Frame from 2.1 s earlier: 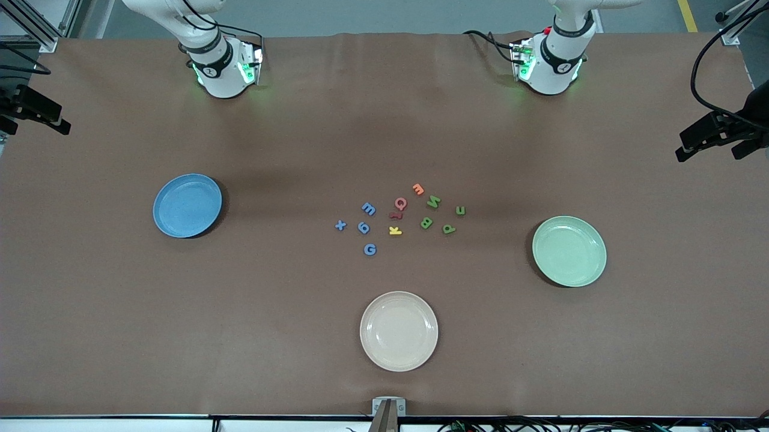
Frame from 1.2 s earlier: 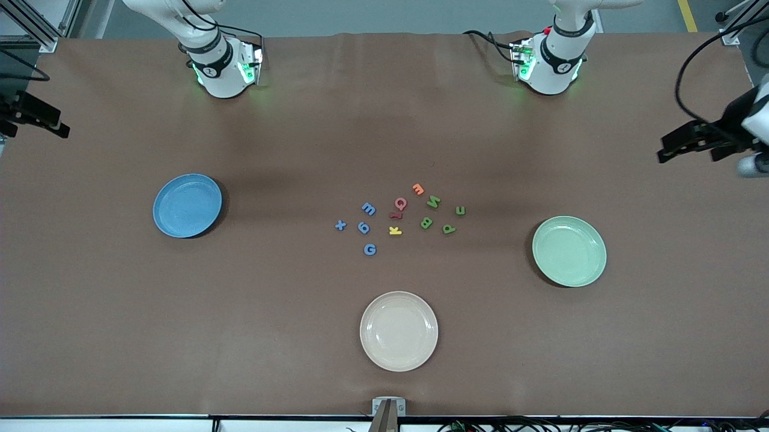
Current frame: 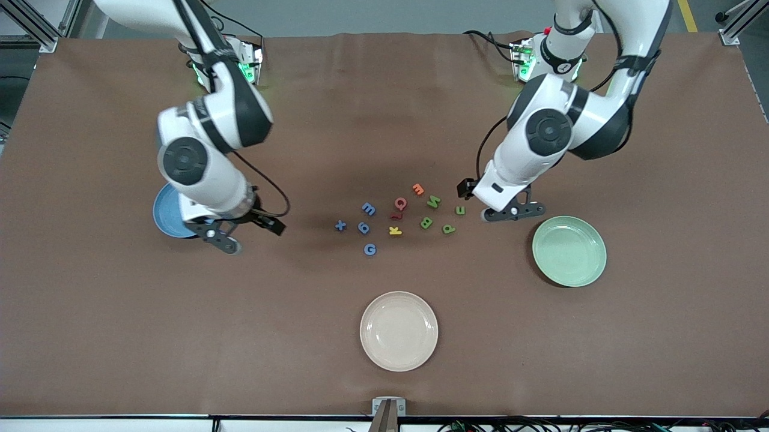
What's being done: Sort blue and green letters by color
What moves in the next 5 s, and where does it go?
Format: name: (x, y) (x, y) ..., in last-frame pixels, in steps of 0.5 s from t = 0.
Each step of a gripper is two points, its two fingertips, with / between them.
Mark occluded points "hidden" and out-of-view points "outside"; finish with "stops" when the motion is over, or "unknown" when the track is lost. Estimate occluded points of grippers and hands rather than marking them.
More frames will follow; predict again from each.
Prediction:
blue letter x: (340, 224) (340, 224) hidden (340, 224) (340, 224) (336, 224) hidden hidden hidden (196, 211) hidden
green letter u: (460, 210) (460, 210) hidden hidden hidden hidden hidden hidden hidden hidden (558, 234)
robot's left gripper: (467, 197)/(502, 193) (450, 206)/(481, 201) (446, 213)/(474, 209) (449, 209)/(470, 206) (450, 209)/(465, 208) (452, 212)/(465, 211) (459, 216)/(467, 215) (497, 215)/(506, 214) (545, 223)/(554, 223) (564, 230)/(573, 230) (563, 233)/(572, 233)
robot's right gripper: (247, 212)/(277, 229) (305, 216)/(330, 235) (318, 220)/(343, 237) (327, 215)/(351, 228) (333, 220)/(346, 226) (334, 221)/(342, 224) (277, 219)/(286, 221) (187, 208)/(197, 208) (171, 201)/(190, 200) (177, 195)/(208, 199) (239, 193)/(270, 198)

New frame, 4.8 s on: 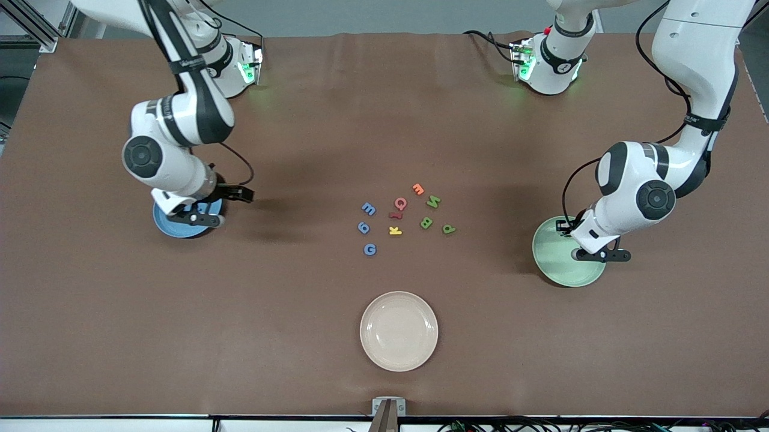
robot's left gripper: (563, 233)/(572, 233) (562, 233)/(576, 234) (547, 236)/(563, 236) (491, 231)/(506, 229) (455, 232)/(469, 227) (443, 232)/(461, 227) (441, 230)/(460, 225) (441, 232)/(459, 226) (442, 231)/(457, 227) (444, 233)/(456, 229) (474, 237)/(486, 234)
robot's right gripper: (215, 196)/(247, 199) (294, 185)/(322, 201) (319, 190)/(343, 211) (336, 204)/(368, 203) (344, 228)/(371, 212) (353, 223)/(377, 206) (357, 218)/(379, 201) (364, 216)/(379, 203) (366, 214)/(373, 208) (305, 219)/(312, 212) (220, 214)/(226, 207)

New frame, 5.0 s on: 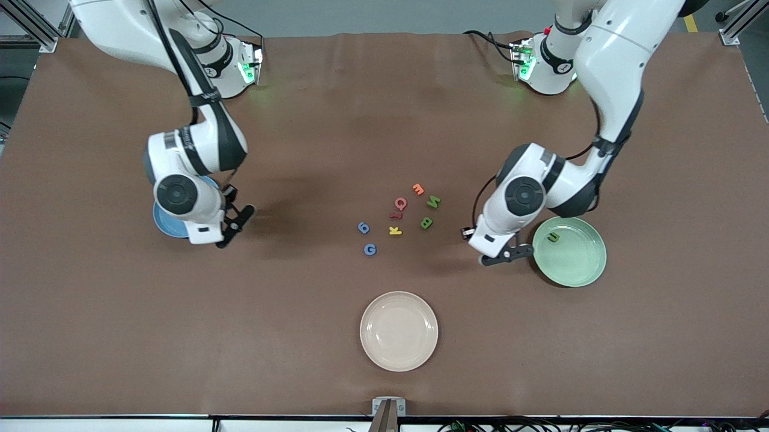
robot's left gripper: (473, 237)/(485, 234) (528, 241)/(540, 239) (565, 242)/(577, 241) (569, 243)/(583, 243) (558, 244)/(587, 244) (511, 242)/(542, 236) (459, 233)/(487, 219) (432, 231)/(455, 210) (417, 227)/(439, 208) (419, 228)/(437, 213) (417, 230)/(434, 216)
robot's right gripper: (222, 215)/(228, 207) (186, 197)/(194, 189) (166, 202)/(191, 182) (148, 201)/(185, 193) (197, 208)/(236, 208) (298, 208)/(331, 219) (337, 218)/(370, 216) (343, 230)/(369, 212) (346, 232)/(370, 215) (349, 232)/(371, 215) (352, 233)/(370, 218)

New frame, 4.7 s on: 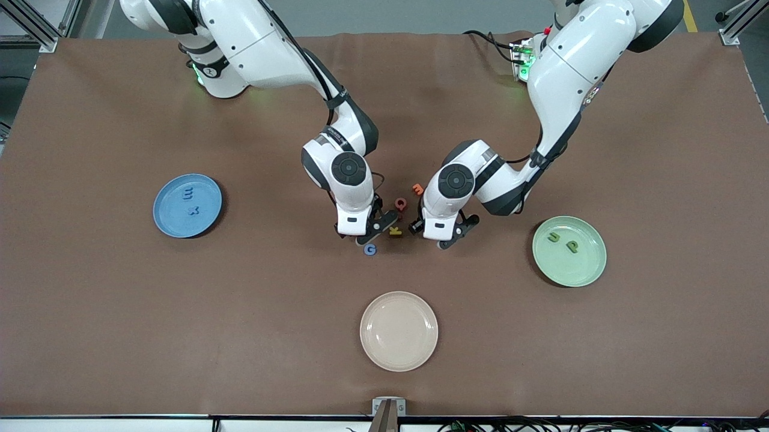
robot's left gripper: (418, 229)/(436, 214) (417, 231)/(434, 217) (420, 230)/(431, 221) (423, 231)/(432, 224) (463, 238)/(473, 232) (527, 233)/(538, 230) (569, 235)/(581, 234) (581, 246)/(593, 246) (583, 249)/(595, 249) (578, 248)/(600, 250) (545, 245)/(575, 243)
robot's right gripper: (350, 233)/(371, 216) (353, 235)/(371, 220) (363, 231)/(370, 226) (324, 228)/(331, 222) (226, 210)/(234, 205) (189, 188)/(199, 183) (182, 193)/(212, 180) (246, 199)/(281, 195) (319, 230)/(351, 223) (354, 238)/(384, 235) (360, 241)/(385, 242)

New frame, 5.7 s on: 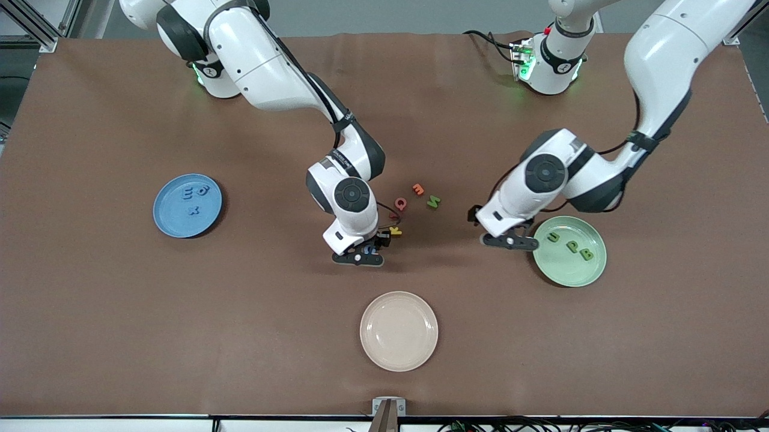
blue capital G: (370, 250) (370, 250) (370, 250) hidden hidden hidden hidden hidden (209, 197) stops
robot's left gripper: (476, 223)/(509, 226) (434, 202)/(465, 211) (427, 197)/(449, 205) (425, 195)/(444, 202) (426, 195)/(443, 202) (428, 197)/(442, 202) (429, 200)/(440, 204) (444, 212)/(456, 216) (492, 222)/(504, 227) (541, 232)/(554, 238) (557, 246)/(570, 251)
robot's right gripper: (355, 245)/(378, 246) (358, 249)/(380, 251) (359, 250)/(379, 251) (364, 250)/(376, 251) (344, 253)/(356, 254) (275, 252)/(287, 251) (203, 226)/(214, 222) (190, 200)/(203, 195) (173, 196)/(204, 185) (133, 188)/(169, 180) (66, 170)/(110, 166)

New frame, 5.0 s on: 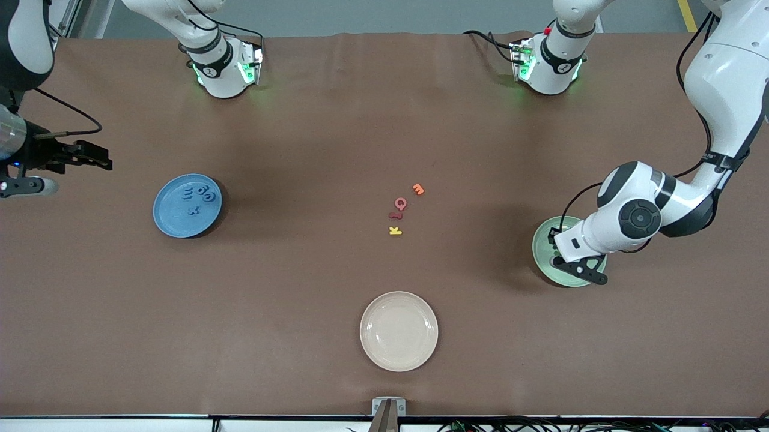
robot's left gripper: (557, 246)/(569, 251) (555, 252)/(568, 257) (550, 252)/(576, 262) (551, 252)/(583, 264) (555, 248)/(586, 259) (557, 239)/(588, 247) (595, 232)/(631, 238) (645, 215)/(690, 219) (683, 206)/(732, 207) (686, 195)/(736, 193) (688, 188)/(740, 187)
robot's right gripper: (67, 170)/(110, 166) (33, 166)/(82, 164) (41, 174)/(89, 172) (36, 162)/(85, 159) (30, 140)/(80, 136) (24, 126)/(75, 123) (26, 123)/(77, 119) (23, 128)/(75, 124) (28, 133)/(78, 127) stops

